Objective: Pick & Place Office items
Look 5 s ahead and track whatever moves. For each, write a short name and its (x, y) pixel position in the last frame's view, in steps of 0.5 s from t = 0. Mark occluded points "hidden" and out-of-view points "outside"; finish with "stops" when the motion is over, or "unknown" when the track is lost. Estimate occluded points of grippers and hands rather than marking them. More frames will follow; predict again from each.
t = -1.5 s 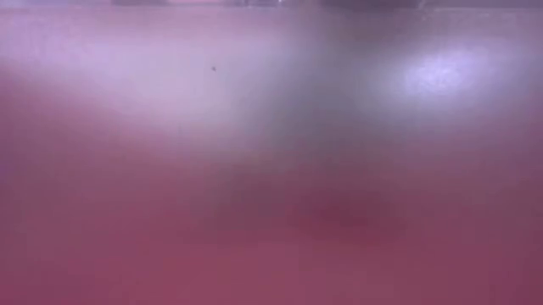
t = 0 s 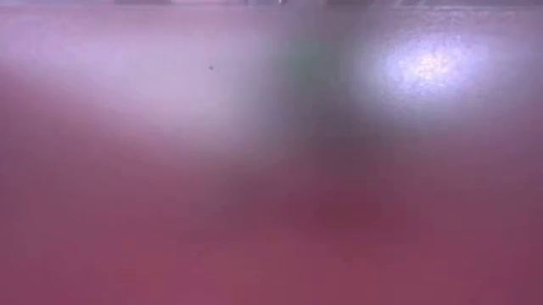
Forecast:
blurry yellow-green item: hidden hidden hidden hidden (360, 98) (358, 102) (350, 106) (324, 141) (281, 239) (294, 237) (294, 237)

